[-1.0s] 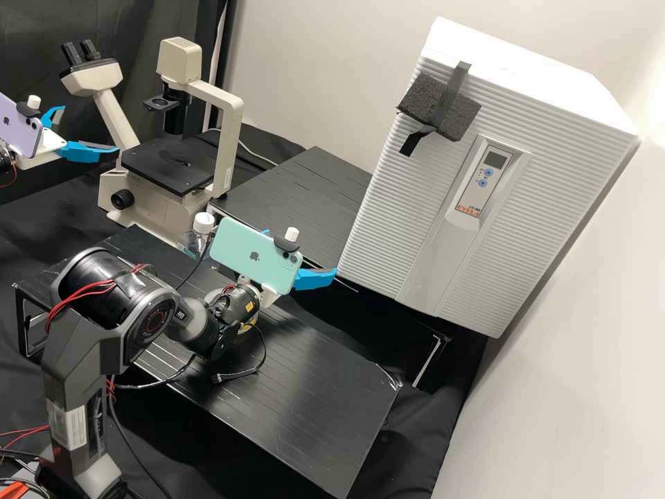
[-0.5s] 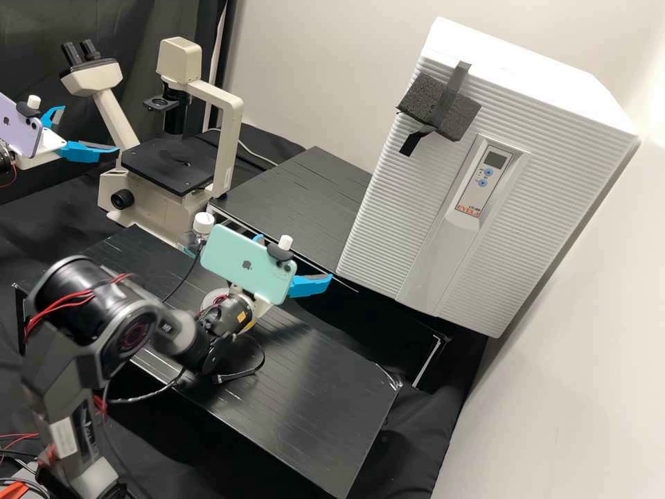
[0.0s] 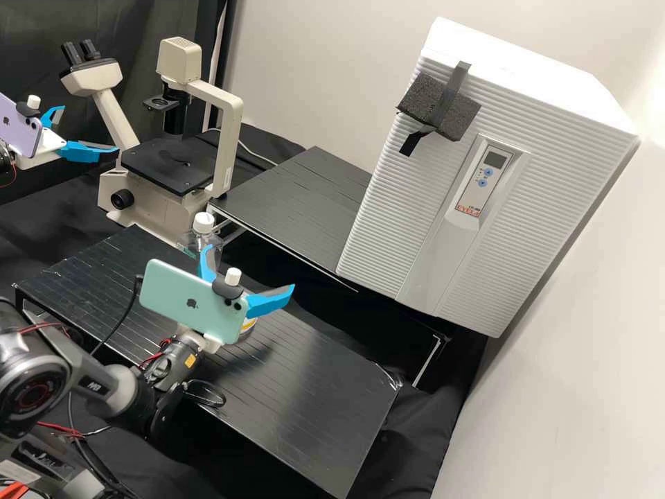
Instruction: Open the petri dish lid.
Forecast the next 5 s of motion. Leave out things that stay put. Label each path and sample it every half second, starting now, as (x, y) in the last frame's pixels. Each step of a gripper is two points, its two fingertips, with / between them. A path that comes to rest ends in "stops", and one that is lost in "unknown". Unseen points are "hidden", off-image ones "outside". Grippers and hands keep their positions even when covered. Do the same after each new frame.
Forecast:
clear petri dish lid: (229, 310) (229, 310) (229, 310) (229, 310) (229, 310) (229, 310) (229, 310) (227, 306) (244, 308) (288, 327) (303, 350)
robot's right gripper: (289, 292)/(210, 255) (283, 303)/(200, 272) (275, 311)/(191, 284) (274, 314)/(190, 287) (274, 317)/(191, 290) (264, 311)/(202, 291) (265, 313)/(204, 292) (266, 313)/(204, 291) (264, 302)/(201, 282) (322, 352)/(276, 303) (336, 380)/(275, 318)

